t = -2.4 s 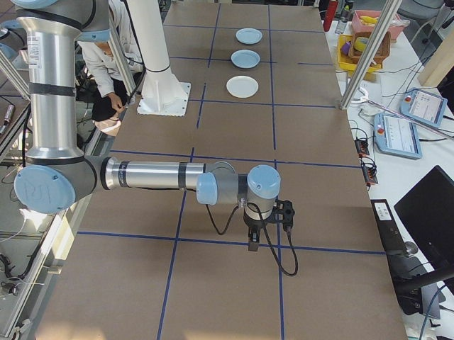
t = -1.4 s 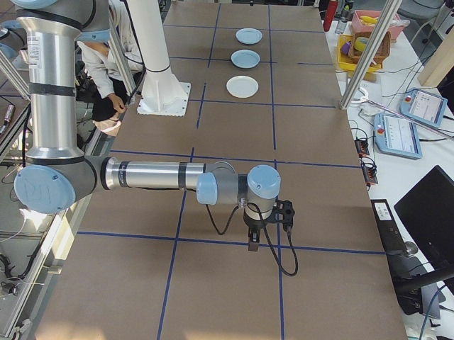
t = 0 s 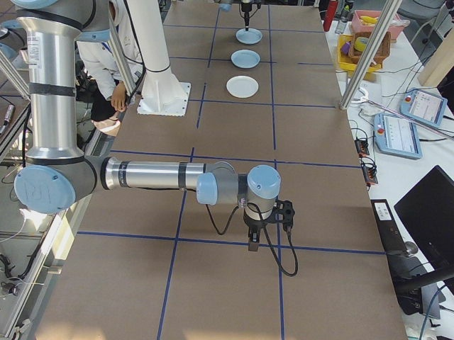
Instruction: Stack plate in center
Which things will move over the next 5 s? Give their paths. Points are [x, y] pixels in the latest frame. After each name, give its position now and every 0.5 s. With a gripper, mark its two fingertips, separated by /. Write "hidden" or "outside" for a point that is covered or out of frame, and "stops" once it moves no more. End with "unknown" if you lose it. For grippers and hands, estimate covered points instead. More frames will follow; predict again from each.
light blue plate: [249, 35] [247, 36] [249, 34] [251, 31] [249, 42] [246, 53] [245, 58] stops
left gripper: [247, 31]/[247, 28] [246, 31]/[246, 29] [248, 29]/[248, 27] [250, 26]/[250, 24] [249, 34]/[249, 31] [248, 41]/[248, 38] [247, 51]/[246, 49] [245, 65]/[242, 63] [244, 77]/[239, 75] [240, 78]/[238, 77] [240, 74]/[238, 72]

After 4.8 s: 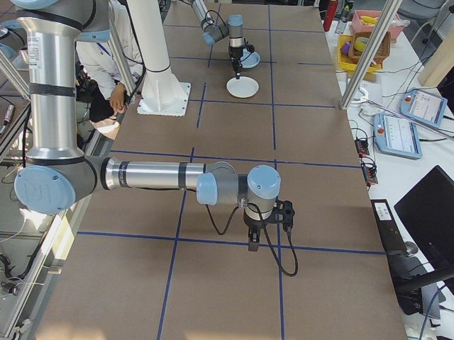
white plate: [242, 86] [243, 75] [245, 64] [246, 53] [245, 57] stops
left gripper: [238, 79]/[237, 78] [241, 68]/[240, 66] [244, 57]/[243, 55] [246, 45]/[246, 43] [245, 47]/[245, 45] [248, 36]/[248, 33] [250, 23]/[250, 21] [252, 13]/[252, 11] outside outside outside

